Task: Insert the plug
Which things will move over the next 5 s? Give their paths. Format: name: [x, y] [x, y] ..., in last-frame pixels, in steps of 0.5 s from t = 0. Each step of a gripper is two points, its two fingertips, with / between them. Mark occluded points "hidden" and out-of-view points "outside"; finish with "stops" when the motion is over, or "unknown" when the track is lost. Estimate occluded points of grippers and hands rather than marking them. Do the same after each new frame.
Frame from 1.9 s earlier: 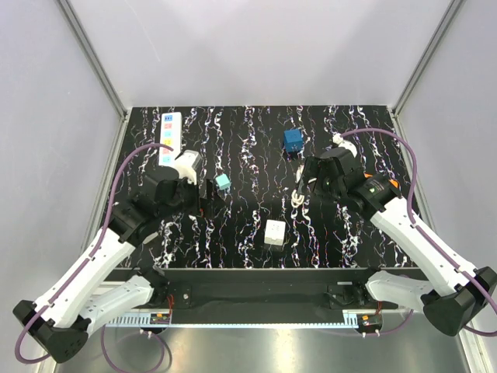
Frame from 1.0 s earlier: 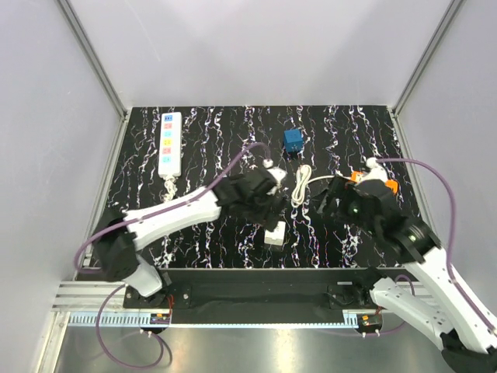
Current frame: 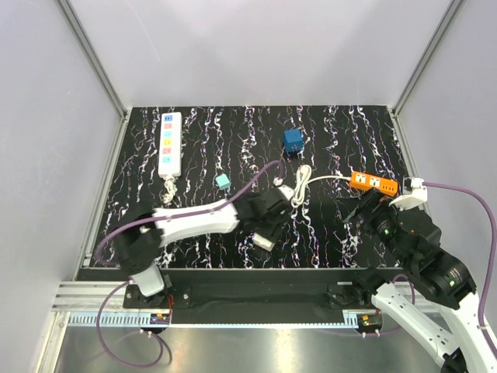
white cube adapter: [266, 238] [260, 229] [257, 218] [252, 208] [255, 191] [248, 184] [246, 188] [245, 189] hidden hidden [360, 165]
robot's left gripper: [262, 226]/[277, 235] [252, 216]/[263, 230] [252, 216]/[264, 230] [238, 207]/[255, 206] [245, 187]/[257, 178] [240, 182]/[250, 172] [238, 190]/[247, 178] [237, 191]/[247, 179] [237, 193]/[251, 175] [224, 176]/[242, 164] [222, 184]/[247, 192]
robot's right gripper: [337, 198]/[359, 206] [330, 205]/[353, 213] [327, 204]/[349, 212] [312, 214]/[336, 221] [290, 185]/[315, 183] [266, 197]/[288, 176] [251, 214]/[267, 188] [242, 203]/[253, 182] [245, 200]/[257, 182] [275, 196]/[293, 185] [346, 159]/[367, 160]

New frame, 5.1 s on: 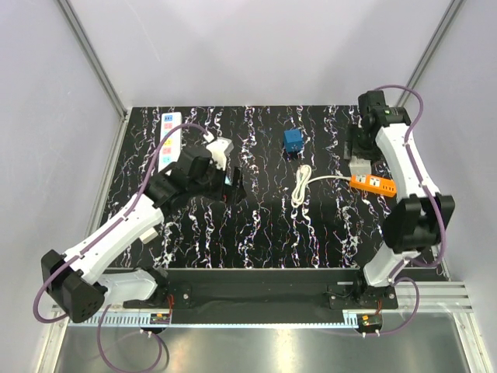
white cube adapter: [360, 165] [347, 156] [323, 154] [331, 157] [357, 161] [362, 160] [362, 170] [369, 182] [381, 192] [379, 195] [350, 180]
orange power strip: [374, 184] [374, 184] [374, 184] [374, 184] [374, 184] [374, 184] [365, 190] [353, 199] [353, 199] [352, 198] [330, 187]
robot's left gripper: [222, 186]/[246, 195] [212, 176]/[236, 176] [158, 165]/[178, 155] [171, 171]/[190, 165] [263, 178]/[282, 183] [285, 186]/[302, 194] [295, 212]/[296, 212] [296, 226]/[315, 231] [268, 201]/[282, 202] [276, 226]/[284, 228] [298, 243]/[305, 245]
robot's right gripper: [349, 162]/[370, 164] [337, 152]/[355, 156] [314, 154]/[332, 157] [323, 154]/[342, 158] [349, 157]/[369, 163] [354, 153]/[373, 160] [355, 159]/[375, 167] [362, 183]/[382, 192] [381, 190]/[399, 201] [374, 189]/[390, 199] [349, 175]/[365, 184]

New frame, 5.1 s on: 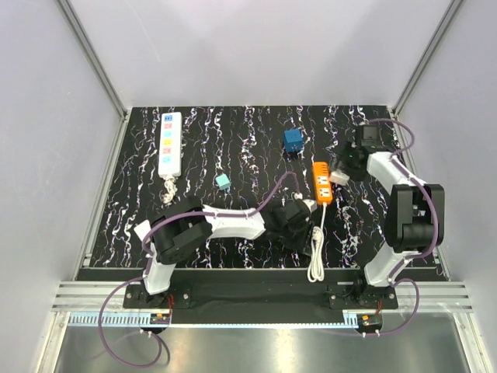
white cube adapter: [340, 175] [342, 167] [329, 173] [322, 179] [320, 183] [319, 184] [320, 186] [320, 186] [319, 186] [325, 183] [345, 178]
orange power strip: [322, 183] [313, 183] [313, 183] [313, 183] [313, 183] [313, 183] [314, 183] [315, 183] [315, 183] [321, 180] [340, 174]
robot's left gripper: [304, 251]/[311, 253] [285, 226]/[302, 230] [224, 195]/[251, 201] [212, 201]/[238, 210] [208, 201]/[235, 210] [207, 200]/[234, 209] stops
robot's right gripper: [333, 170]/[349, 177] [335, 159]/[351, 170] [325, 163]/[334, 181] [322, 169]/[329, 187] [321, 173]/[327, 190] [318, 176]/[324, 192] [319, 178]/[324, 195] [318, 180]/[323, 197] [318, 182]/[323, 198] [324, 179]/[330, 195] [354, 170]/[360, 186]

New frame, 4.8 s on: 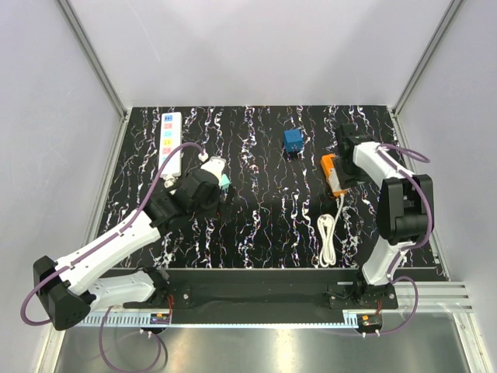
white cube adapter: [338, 179] [355, 176] [358, 176] [358, 176] [358, 176] [358, 176] [358, 176] hidden hidden hidden [358, 176]
orange power strip: [334, 176] [349, 172] stops
white power strip: [170, 145] [170, 145] [170, 145] [170, 145] [170, 145] [172, 144] [204, 166] [208, 169] stops
flat white charger plug: hidden hidden [146, 232] [146, 232] [146, 232] [146, 232] [146, 232] [146, 232] [146, 232] [152, 230] [218, 201]
robot's left gripper: [204, 200]/[231, 208] [204, 199]/[231, 208] [195, 163]/[223, 165] [142, 163]/[163, 153] [151, 172]/[173, 164] [164, 178]/[183, 172] [185, 192]/[209, 186] [136, 212]/[157, 193] [139, 238]/[157, 220] [148, 239]/[159, 228] [204, 201]/[220, 202]
robot's right gripper: [340, 173]/[345, 189] [355, 170]/[367, 189] [350, 153]/[371, 171] [312, 163]/[334, 173] [308, 159]/[329, 168] [309, 159]/[330, 168] [309, 161]/[330, 170] [310, 162]/[331, 169] [309, 163]/[328, 170] [308, 164]/[327, 172] [302, 168]/[316, 176]

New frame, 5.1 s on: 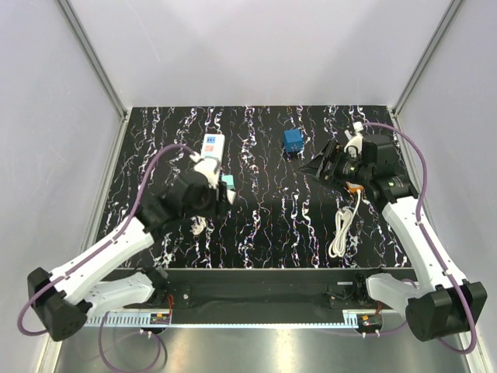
flat white charger plug: [228, 197] [269, 220] [276, 219] [281, 221] [285, 221] [285, 217] [282, 182] [281, 175] [281, 177] [281, 177] [206, 157]
robot's left gripper: [215, 202]/[230, 205] [256, 216]/[268, 229] [265, 212]/[277, 225] [273, 215]/[284, 228] [272, 217]/[283, 231] [271, 209]/[289, 228] [244, 188]/[253, 194] [273, 186]/[279, 192] [276, 181]/[280, 185] [279, 181]/[281, 183] [207, 161]/[215, 160]
robot's right gripper: [299, 170]/[313, 178] [290, 184]/[299, 192] [290, 205]/[301, 212] [287, 210]/[296, 216] [285, 213]/[289, 217] [284, 213]/[287, 216] [285, 184]/[285, 184] [285, 175]/[283, 174] [284, 178]/[282, 178] [284, 178]/[281, 177] [287, 182]/[289, 180]

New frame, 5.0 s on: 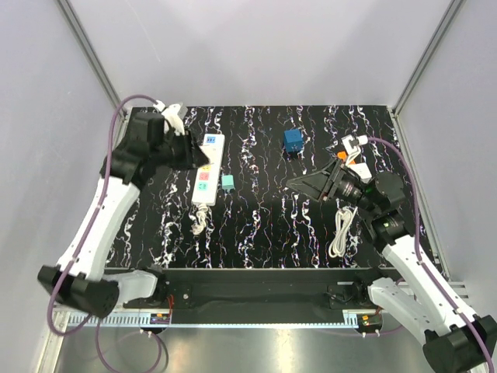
flat white charger plug: [200, 155] [192, 148] [195, 167] [199, 167] [203, 157] [199, 179] [199, 180] [200, 183] stops
robot's left gripper: [200, 160]/[208, 160] [187, 149]/[195, 151] [187, 161]/[189, 170] [195, 160]/[195, 168] [199, 153]/[198, 161] [194, 176]/[192, 183] stops
robot's right gripper: [288, 182]/[290, 180] [284, 192]/[292, 191] [281, 193]/[290, 193] [280, 193]/[290, 193] [279, 195]/[289, 196] [279, 197]/[290, 198] [280, 198]/[290, 199] [280, 198]/[291, 199] [281, 200]/[291, 200] [281, 202]/[293, 203] [282, 203]/[293, 204]

